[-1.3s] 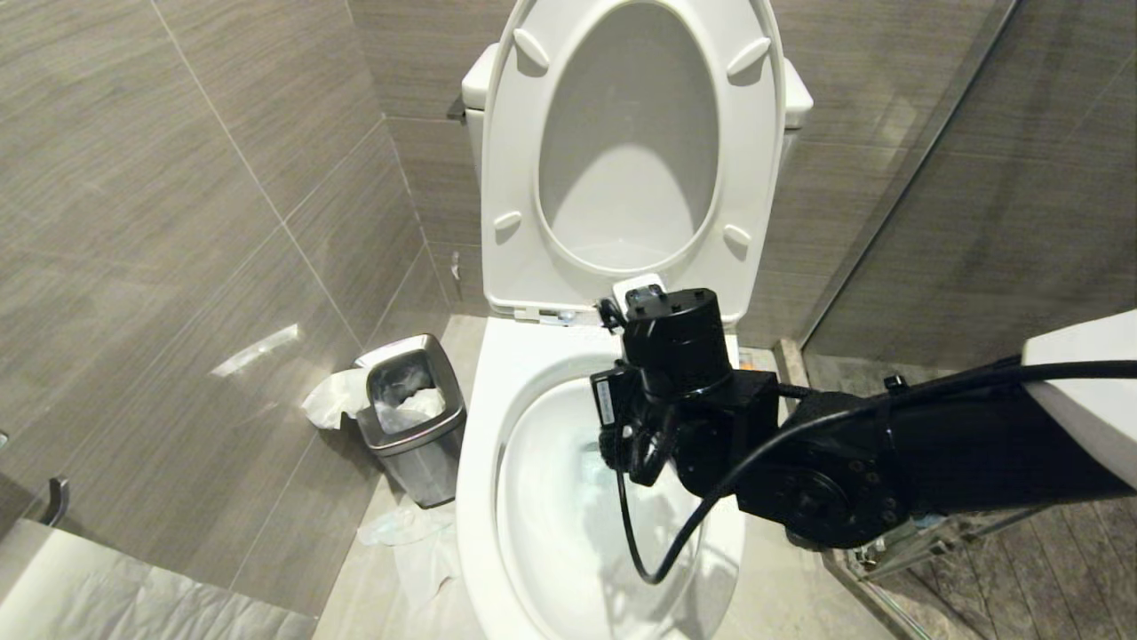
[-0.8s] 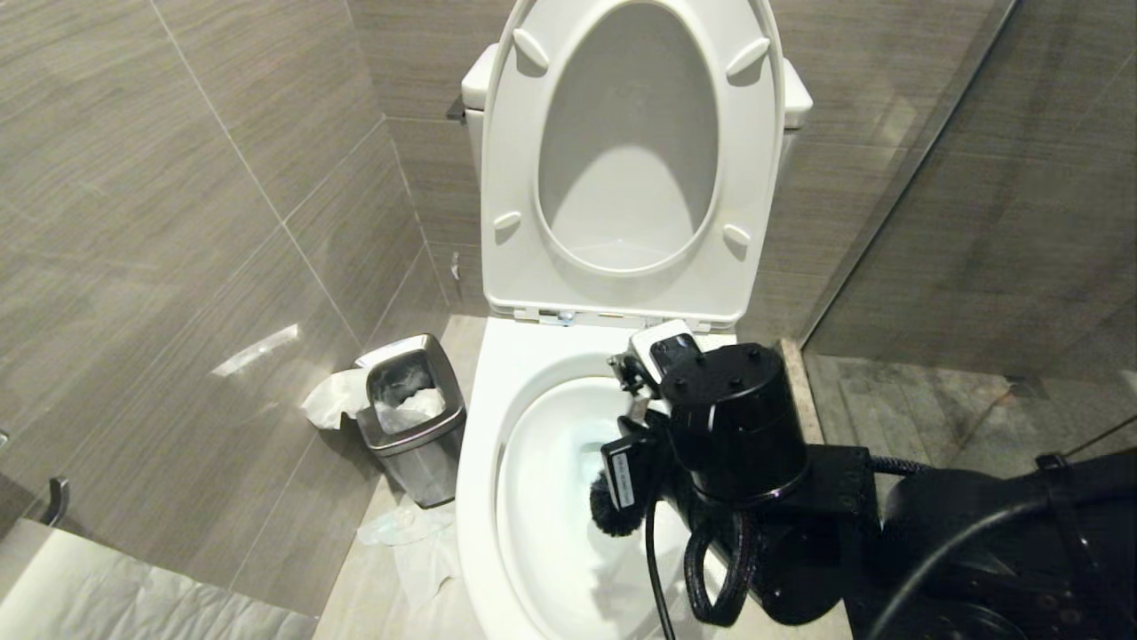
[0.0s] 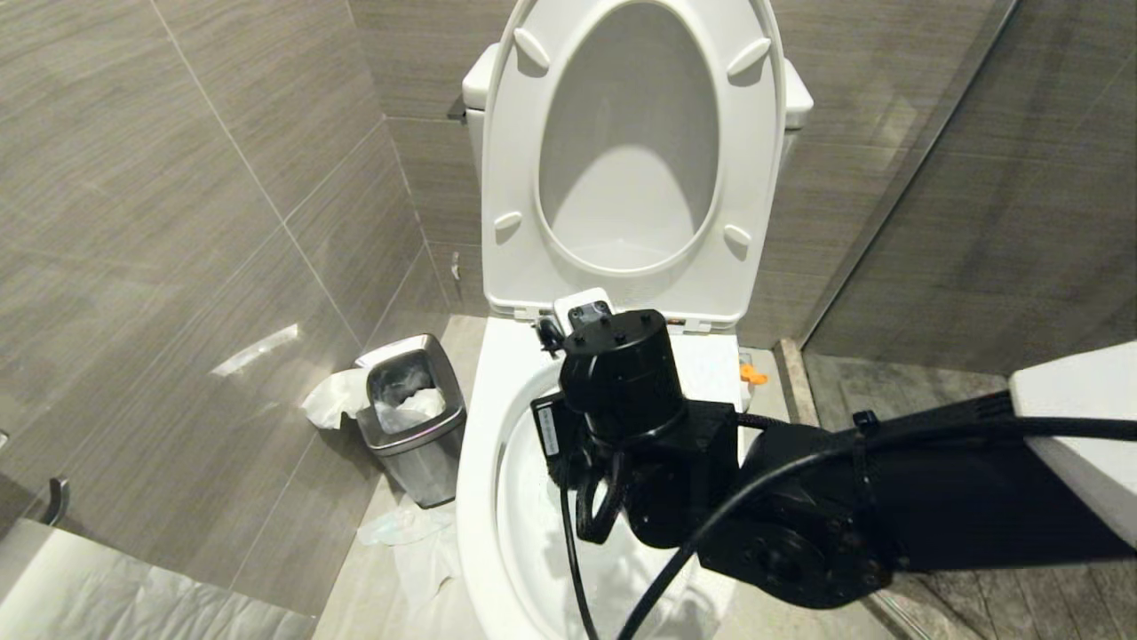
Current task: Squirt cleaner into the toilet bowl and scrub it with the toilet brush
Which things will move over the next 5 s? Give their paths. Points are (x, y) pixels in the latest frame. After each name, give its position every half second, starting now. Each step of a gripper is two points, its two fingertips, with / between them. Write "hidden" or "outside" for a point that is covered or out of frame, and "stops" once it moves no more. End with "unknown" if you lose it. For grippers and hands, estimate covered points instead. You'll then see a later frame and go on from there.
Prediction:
toilet brush with white handle and black bristles: (585, 441) (591, 433) (598, 425) (605, 413) (618, 342) (632, 271) (642, 271) (722, 259) (814, 252) (907, 300) (941, 341)
robot's right gripper: (568, 378)/(580, 375) (574, 385)/(585, 381) (585, 407)/(594, 404) (601, 353)/(612, 350) (646, 242)/(660, 239) (637, 247)/(652, 245) (644, 262)/(660, 261) (694, 245)/(710, 244) (815, 245)/(831, 245) (918, 281)/(934, 283) (952, 319)/(966, 321)

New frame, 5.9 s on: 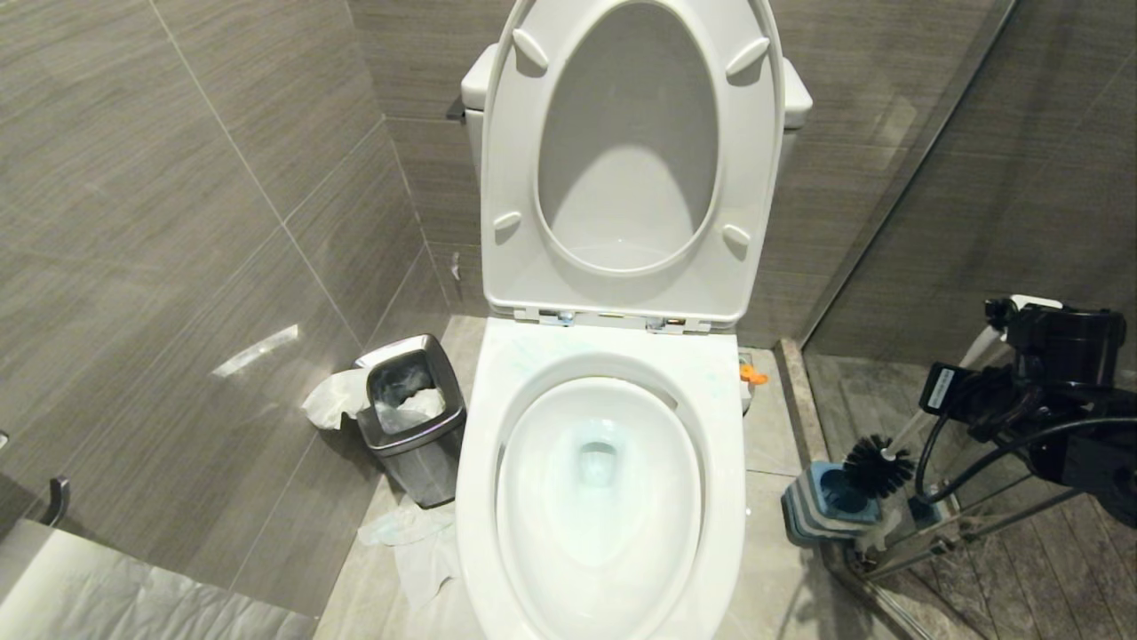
toilet brush with white handle and black bristles: (931, 404) (908, 422) (891, 439) (884, 449) (881, 457) stops
robot's right gripper: (950, 378)/(962, 381) (931, 392)/(942, 395) (916, 410)/(926, 413) (906, 411)/(916, 414) (904, 416)/(914, 419) (892, 415)/(926, 423) (890, 421)/(952, 432) (914, 428)/(997, 437) (939, 422)/(1034, 428) (984, 407)/(1032, 408) (1021, 415)/(1022, 415)

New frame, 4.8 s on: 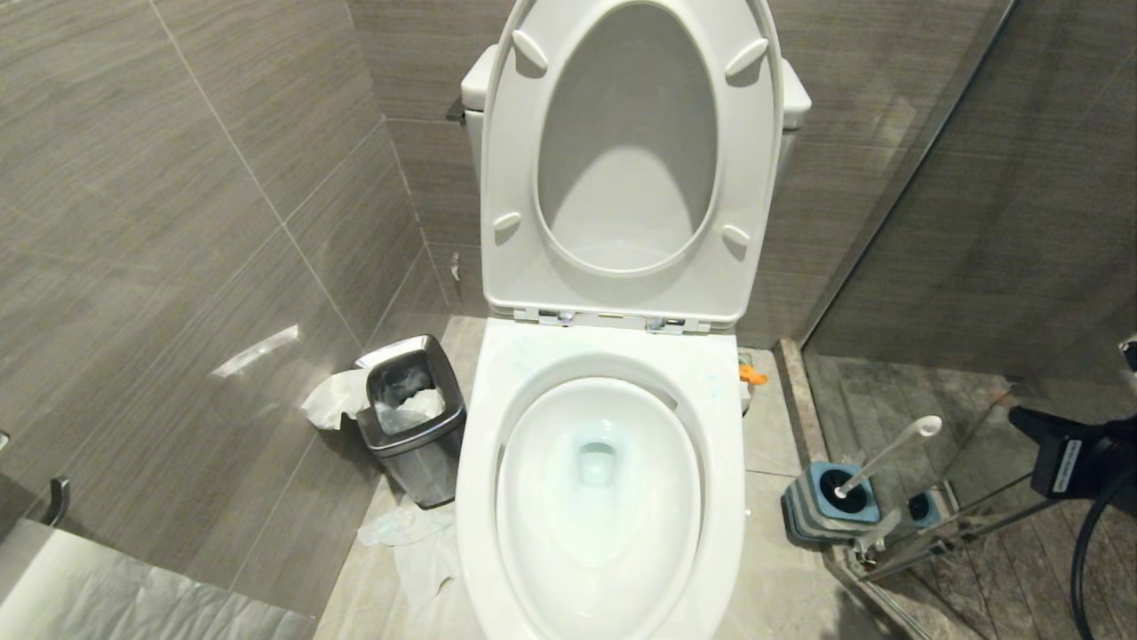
robot's right gripper: (1015, 413)/(1017, 413) (1029, 399)/(1031, 399) (1076, 368)/(1078, 368) outside outside outside outside outside stops

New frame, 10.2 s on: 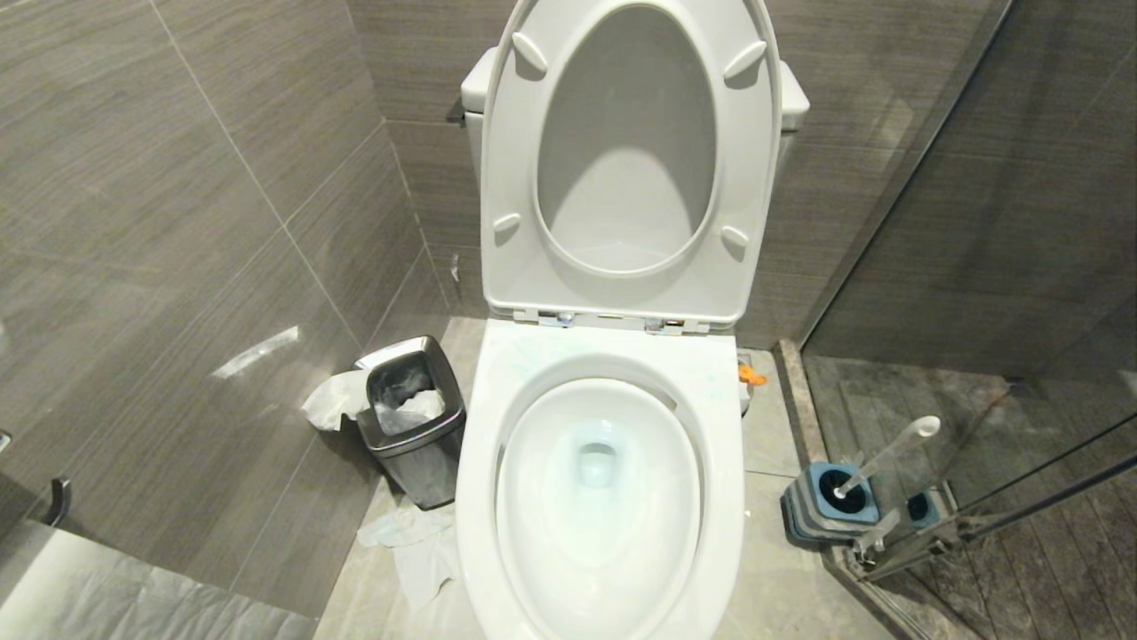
white tissue: hidden hidden hidden hidden (272, 34) (275, 44) (269, 37) (263, 18) (261, 4) (266, 7) (274, 12)
robot's left gripper: (4, 338)/(8, 340) (126, 163)/(129, 164) (179, 26)/(181, 25) outside (291, 42)/(293, 42) (293, 52)/(295, 52) (283, 47)/(286, 46) (282, 26)/(285, 26) (277, 7)/(279, 6) (287, 15)/(289, 15) (294, 22)/(296, 22)

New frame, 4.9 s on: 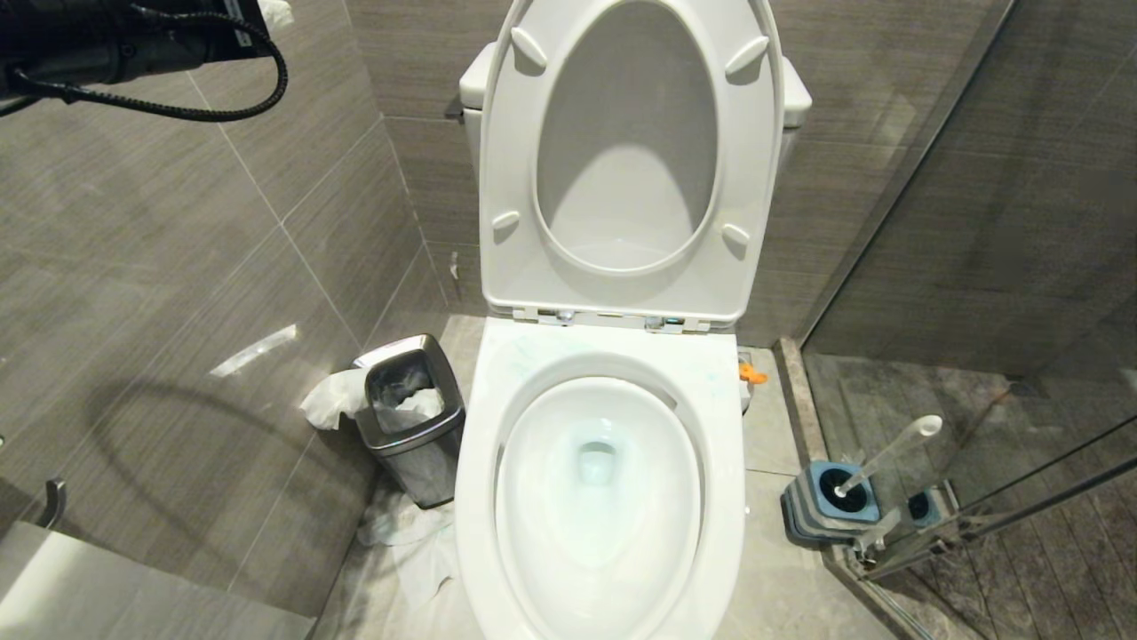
toilet brush with white handle and black bristles: (881, 464) (881, 464) (881, 464) (881, 464) (886, 460) (898, 450) (923, 432) (955, 416) (991, 408) (1006, 404) (1018, 400)
white tissue: (274, 12) (280, 15) (288, 21) (299, 56) (298, 59) (297, 59) hidden hidden hidden hidden hidden
robot's left gripper: (293, 22)/(296, 22) (298, 23)/(301, 23) (307, 29)/(309, 29) (314, 64)/(316, 64) (315, 65)/(317, 65) (309, 53)/(312, 53) outside outside outside outside outside

